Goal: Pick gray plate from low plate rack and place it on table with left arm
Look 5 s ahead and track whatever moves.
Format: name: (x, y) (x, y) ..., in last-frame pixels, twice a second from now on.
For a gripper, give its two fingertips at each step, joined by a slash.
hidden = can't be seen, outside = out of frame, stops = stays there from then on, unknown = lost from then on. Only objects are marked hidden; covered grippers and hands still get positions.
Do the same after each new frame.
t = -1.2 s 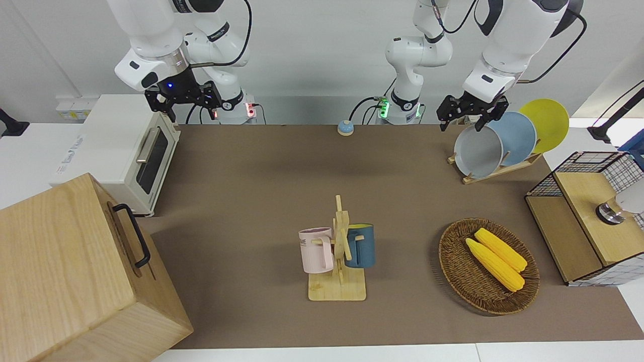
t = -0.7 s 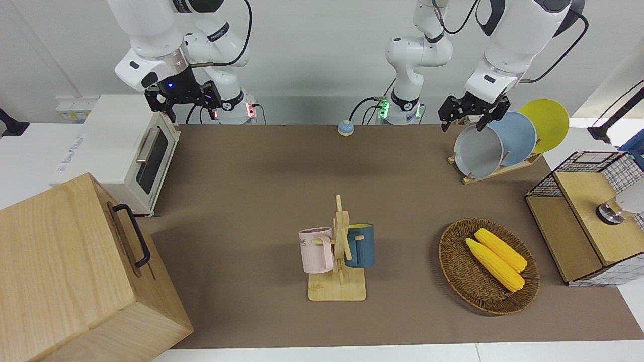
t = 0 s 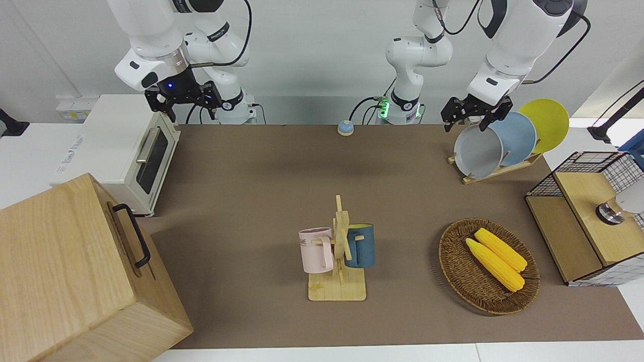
gray plate: (478, 152) (478, 152) (478, 152) (478, 152) (478, 152) (478, 152) (478, 152) (478, 150) (483, 145) (490, 134) (495, 119)
right gripper: (448, 132)/(482, 131) (465, 132)/(500, 128) (497, 134)/(530, 127) (497, 138)/(529, 132) (492, 142)/(521, 137) (485, 146)/(510, 141) (491, 146)/(496, 145) (492, 145)/(495, 144) (497, 140)/(500, 139) (504, 129)/(507, 128) (510, 112)/(514, 111)

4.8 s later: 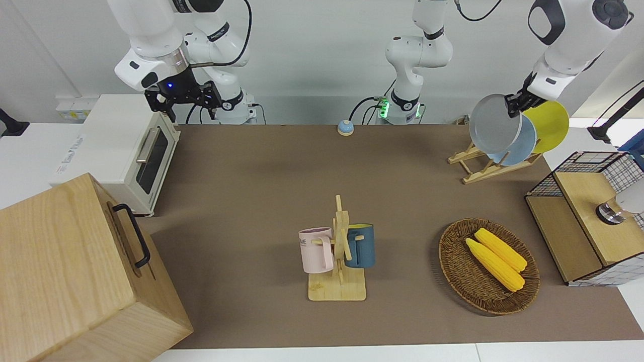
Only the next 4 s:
gray plate: (495, 124) (491, 114) (444, 130) (424, 151) (415, 164) (412, 172) (412, 182) stops
right gripper: (510, 118)/(513, 117) (507, 106)/(511, 105) (461, 124)/(464, 124) (440, 146)/(443, 146) (430, 158)/(433, 158) (425, 164)/(428, 164) (423, 164)/(443, 163) (424, 163)/(447, 162) (445, 144)/(474, 143)

